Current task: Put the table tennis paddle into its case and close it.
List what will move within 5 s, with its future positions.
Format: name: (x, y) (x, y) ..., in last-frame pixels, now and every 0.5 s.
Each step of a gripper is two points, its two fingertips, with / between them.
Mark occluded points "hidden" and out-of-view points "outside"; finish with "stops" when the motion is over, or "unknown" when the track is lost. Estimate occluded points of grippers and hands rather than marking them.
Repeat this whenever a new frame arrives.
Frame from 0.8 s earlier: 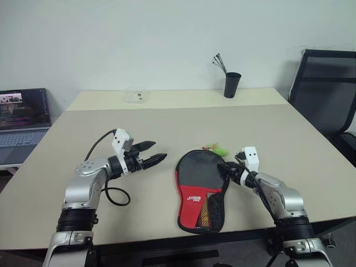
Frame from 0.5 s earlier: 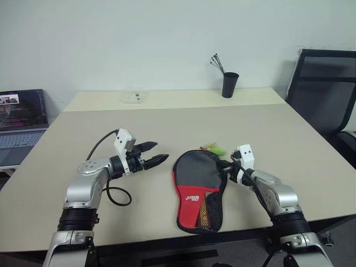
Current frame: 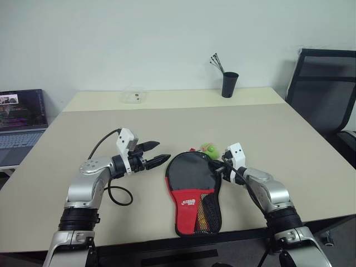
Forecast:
red and black paddle case: (195, 192) (196, 191) (196, 191) (196, 191) (197, 192) (199, 193) (200, 194) (204, 194) (207, 194) (211, 195) (212, 195)
green plush zipper charm: (210, 151) (212, 151) (211, 150) (212, 150) (212, 149) (213, 149) (215, 149) (223, 156) (248, 169) (252, 190) (255, 208)
left gripper: (160, 143)/(171, 155) (168, 144)/(178, 159) (182, 161)/(191, 176) (187, 168)/(194, 182) (189, 169)/(195, 185) (191, 168)/(197, 186) (193, 167)/(199, 185) (196, 171)/(202, 185) (199, 169)/(205, 186) (203, 170)/(209, 187) (205, 170)/(210, 188)
right gripper: (211, 161)/(209, 163) (226, 168)/(213, 176) (224, 142)/(209, 147) (214, 142)/(202, 150) (214, 144)/(205, 151) (214, 146)/(209, 150) (214, 147)/(212, 150) (223, 155)/(221, 158) (249, 167)/(247, 171) (252, 190)/(250, 193) (254, 206)/(250, 210)

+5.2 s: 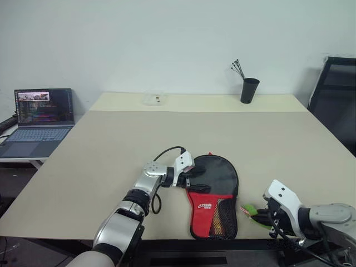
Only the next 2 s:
green plush zipper charm: (256, 215) (255, 237) (251, 252) (247, 254) (243, 252)
left gripper: (205, 170)/(211, 188) (209, 171)/(214, 190) (210, 171)/(215, 191) (211, 171)/(215, 191) (192, 166)/(200, 183)
right gripper: (254, 211)/(250, 217) (254, 233)/(250, 241) (251, 249)/(248, 257) (249, 226)/(244, 240) (237, 175)/(230, 188)

